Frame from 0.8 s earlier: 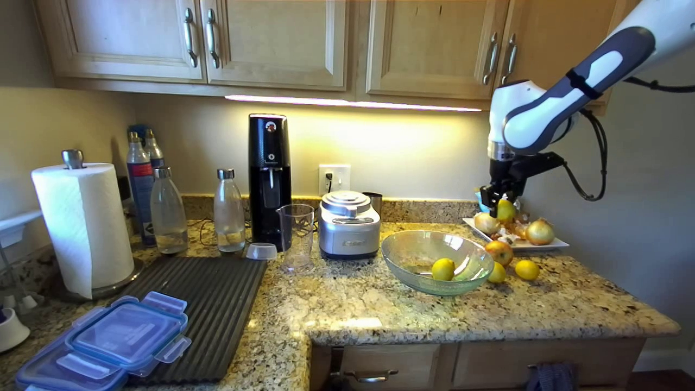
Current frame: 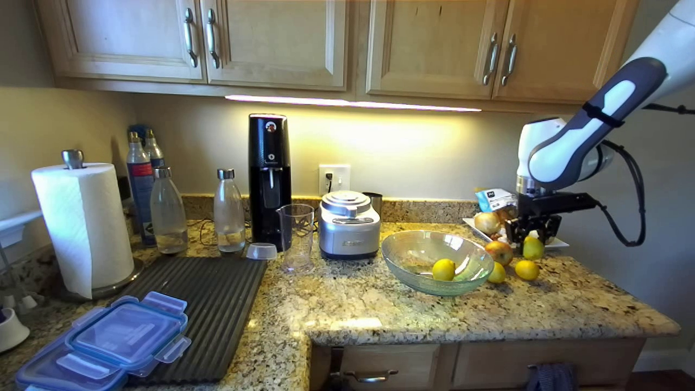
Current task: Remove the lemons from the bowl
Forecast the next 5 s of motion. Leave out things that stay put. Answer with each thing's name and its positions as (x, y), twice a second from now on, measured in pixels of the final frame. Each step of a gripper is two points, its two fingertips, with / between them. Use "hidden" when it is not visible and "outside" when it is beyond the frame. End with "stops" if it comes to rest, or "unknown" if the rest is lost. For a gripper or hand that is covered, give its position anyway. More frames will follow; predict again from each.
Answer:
yellow lemon: (533, 248) (528, 266) (523, 283) stops
gripper: (539, 251)/(521, 254) (533, 276)/(514, 278) (533, 283)/(510, 285) (529, 255)/(499, 257) (518, 225)/(490, 229) (475, 219)/(454, 227) (446, 237)/(435, 251) (439, 250)/(436, 265) (442, 258)/(440, 274) (446, 264)/(444, 279) (445, 267)/(443, 281)

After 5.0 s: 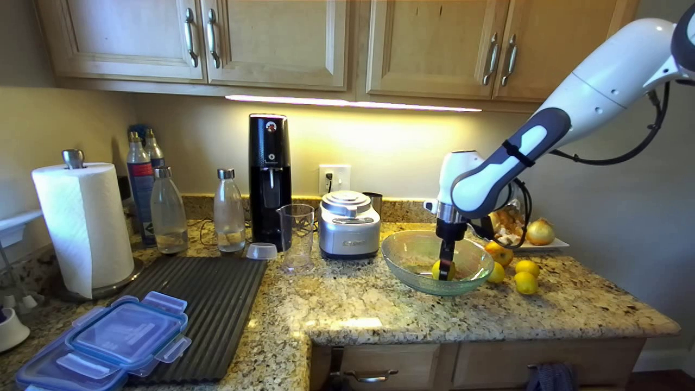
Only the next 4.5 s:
yellow lemon: (443, 269) (443, 267) (467, 250) (493, 232) (519, 219) (550, 241) (550, 264) (551, 278) (553, 285) (553, 285)
gripper: (445, 267)/(443, 281) (444, 268)/(443, 278) (451, 243)/(447, 253) (479, 214)/(470, 221) (526, 222)/(510, 228) (560, 243)/(539, 248) (559, 269)/(537, 271) (562, 282)/(538, 281) (566, 278)/(533, 277) (561, 268)/(529, 267)

